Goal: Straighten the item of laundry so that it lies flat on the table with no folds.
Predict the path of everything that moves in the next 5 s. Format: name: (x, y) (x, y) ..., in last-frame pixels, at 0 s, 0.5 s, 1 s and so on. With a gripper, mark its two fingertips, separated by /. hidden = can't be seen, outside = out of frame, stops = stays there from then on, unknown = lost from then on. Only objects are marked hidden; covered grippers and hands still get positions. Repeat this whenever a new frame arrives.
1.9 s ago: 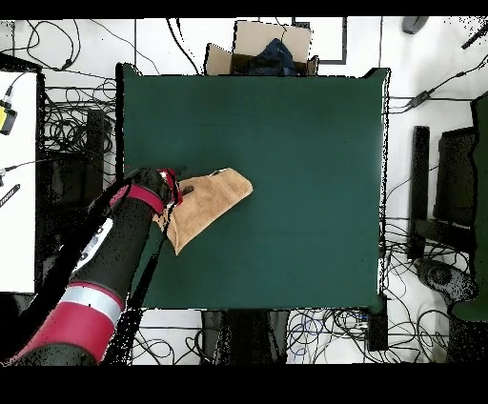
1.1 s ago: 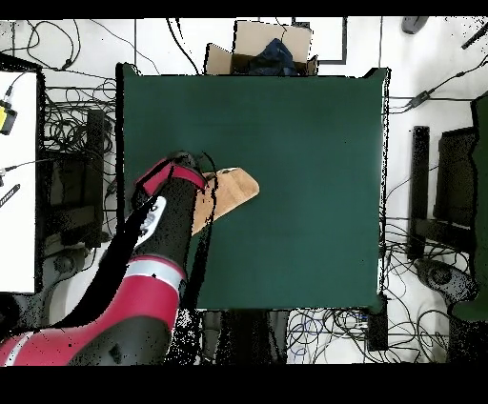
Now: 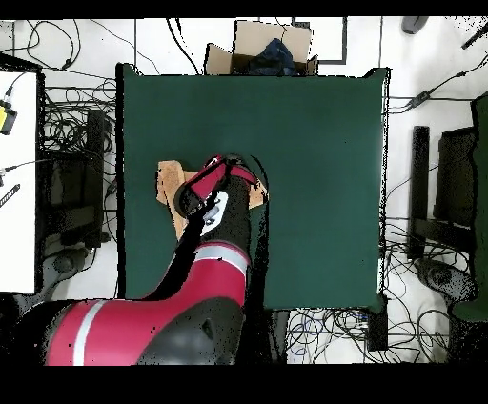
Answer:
tan towel: (209, 196) (210, 195) (219, 191) (233, 186) (243, 182) (242, 183) (237, 185) (228, 189) stops
black two-finger robot gripper: (209, 170)/(224, 184) (212, 170)/(228, 184) (222, 169)/(238, 181) (235, 168)/(254, 178) (245, 168)/(264, 176) (243, 169)/(262, 177) (230, 171)/(249, 179) (211, 171)/(230, 180) (200, 174)/(219, 182) (199, 177)/(219, 186) (206, 175)/(226, 183)

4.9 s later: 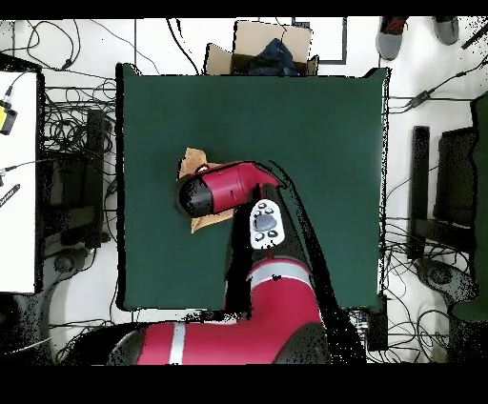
black two-finger robot gripper: (201, 176)/(221, 184) (223, 172)/(245, 179) (242, 168)/(266, 174) (238, 170)/(261, 175) (217, 175)/(239, 182) (201, 180)/(222, 188) (198, 185)/(217, 193) (197, 187)/(215, 195) (197, 186)/(215, 194) stops

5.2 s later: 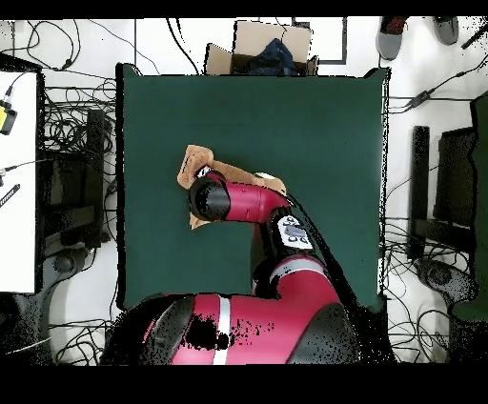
tan towel: (227, 189) (227, 190) (218, 191) (209, 193) (208, 193) (208, 193) (208, 193) (208, 193) (208, 191) (205, 181) (198, 173)
black two-finger robot gripper: (197, 182)/(216, 191) (197, 182)/(215, 191) (189, 184)/(208, 193) (180, 186)/(198, 195) (171, 189)/(190, 198) (160, 192)/(181, 201) (164, 187)/(185, 197) (177, 182)/(197, 191) (181, 176)/(199, 185) (176, 166)/(194, 176) (169, 159)/(188, 169)

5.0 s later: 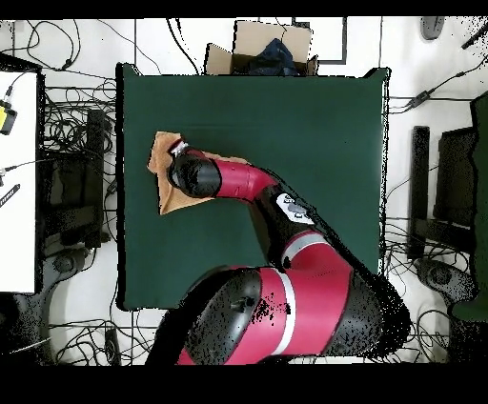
tan towel: (198, 173) (196, 174) (187, 191) (185, 200) (195, 203) (211, 207) (231, 210) (252, 212) (256, 213) stops
black two-finger robot gripper: (169, 159)/(188, 169) (166, 161)/(185, 171) (156, 177)/(173, 188) (153, 187)/(171, 197) (165, 189)/(183, 200) (181, 192)/(199, 203) (201, 195)/(219, 205) (222, 195)/(241, 205) (227, 190)/(246, 200) (202, 182)/(222, 192) (162, 172)/(182, 184)

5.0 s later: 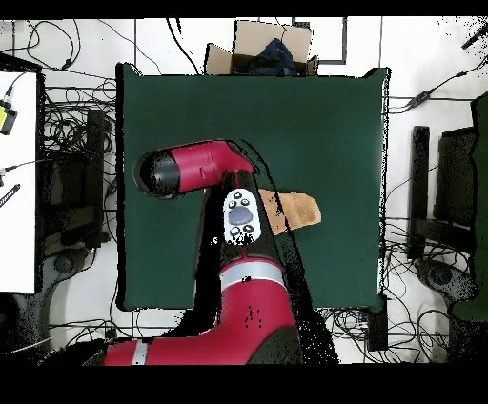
black two-finger robot gripper: (162, 172)/(182, 184) (155, 171)/(175, 182) (133, 175)/(151, 191) (115, 179)/(127, 200) (124, 165)/(137, 184) (174, 136)/(192, 148) (189, 142)/(207, 152) (170, 154)/(186, 166) (154, 164)/(169, 177) (133, 170)/(147, 185) (116, 183)/(131, 197)

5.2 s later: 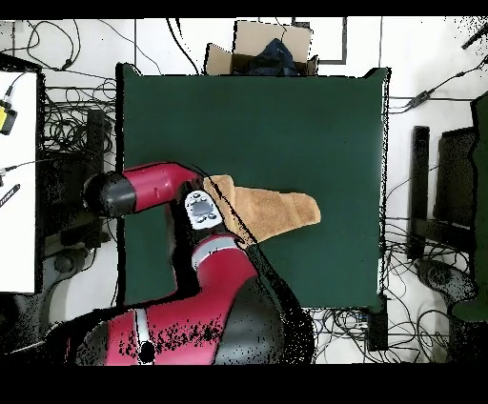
black two-finger robot gripper: (111, 188)/(127, 202) (113, 190)/(131, 206) (131, 183)/(147, 201) (162, 178)/(176, 197) (194, 173)/(207, 192) (215, 167)/(228, 184) (219, 158)/(233, 173) (222, 158)/(238, 171) (228, 165)/(245, 178) (232, 163)/(249, 177) (233, 162)/(249, 176)

